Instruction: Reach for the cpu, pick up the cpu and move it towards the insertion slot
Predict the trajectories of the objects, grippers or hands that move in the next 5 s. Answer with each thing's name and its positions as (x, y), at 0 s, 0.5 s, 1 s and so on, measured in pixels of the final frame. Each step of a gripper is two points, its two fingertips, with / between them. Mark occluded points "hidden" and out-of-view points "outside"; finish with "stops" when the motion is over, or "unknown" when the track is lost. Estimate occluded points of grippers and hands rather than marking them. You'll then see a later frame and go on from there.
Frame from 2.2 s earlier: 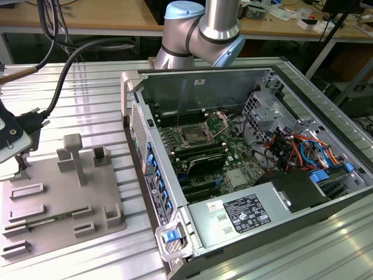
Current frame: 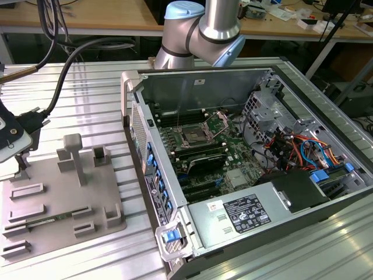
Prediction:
square silver CPU: (7, 168) (6, 166) (4, 163) (4, 162) (3, 161) stops
gripper: (23, 166)/outside (22, 165)/outside (20, 161)/outside (20, 160)/outside (20, 160)/outside stops

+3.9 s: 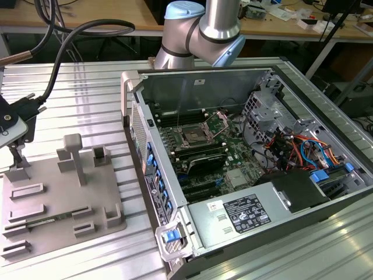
square silver CPU: (2, 160) (2, 159) (2, 159) (2, 159) (1, 158) (1, 158) (1, 157) (0, 155) (0, 153) stops
gripper: (18, 159)/outside (18, 158)/outside (18, 158)/outside (18, 158)/outside (17, 158)/outside (17, 157)/outside (16, 156)/outside (15, 154)/outside (15, 153)/outside (14, 152)/outside (13, 150)/outside

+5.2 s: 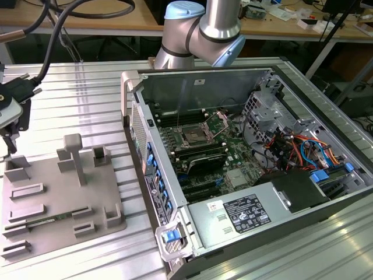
square silver CPU: (0, 150) (0, 149) (0, 148) (0, 146) (0, 144) (0, 143) (0, 142) (0, 141) hidden hidden hidden
gripper: (13, 150)/outside (12, 149)/outside (11, 148)/outside (10, 146)/outside (9, 144)/outside (7, 142)/outside (7, 142)/outside (6, 140)/outside (3, 134)/outside stops

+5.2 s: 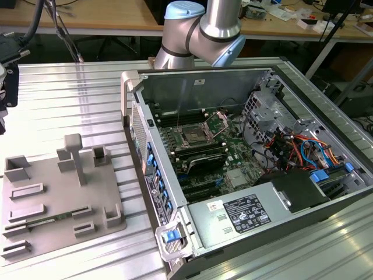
gripper: (1, 132)/outside outside outside outside outside outside outside (2, 121)/outside stops

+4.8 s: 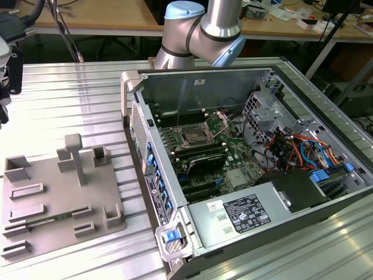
square silver CPU: (0, 123) hidden hidden hidden (0, 111) (1, 110) (1, 110) (2, 110) stops
gripper: (4, 121)/outside (2, 119)/outside (0, 115)/outside (6, 115)/outside (12, 114)/outside (16, 114)/outside (18, 113)/outside (19, 113)/outside (20, 113)/outside stops

